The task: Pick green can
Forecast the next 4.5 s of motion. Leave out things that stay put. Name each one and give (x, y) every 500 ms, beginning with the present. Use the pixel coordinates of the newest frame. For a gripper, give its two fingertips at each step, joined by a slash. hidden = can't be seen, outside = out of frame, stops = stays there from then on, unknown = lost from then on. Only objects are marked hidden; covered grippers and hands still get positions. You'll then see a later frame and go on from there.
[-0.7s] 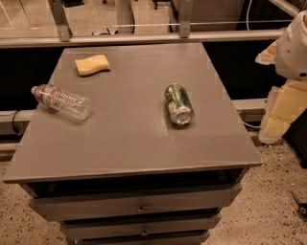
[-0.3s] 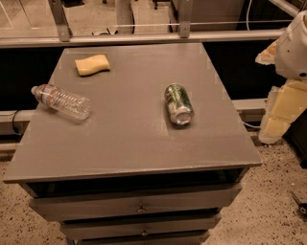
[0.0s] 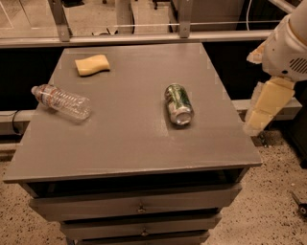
green can: (179, 104) (179, 104) (179, 104) (179, 104) (179, 104) (179, 104) (179, 104) (179, 104) (180, 103) (181, 97)
robot gripper: (249, 132)/(248, 58) (221, 111)/(240, 56) (199, 103)/(229, 59) (180, 101)/(216, 63) (167, 100)/(210, 70) (157, 98)/(207, 76) (146, 97)/(204, 83) (155, 102)/(197, 92) (161, 101)/(193, 95) (164, 94)/(191, 88)

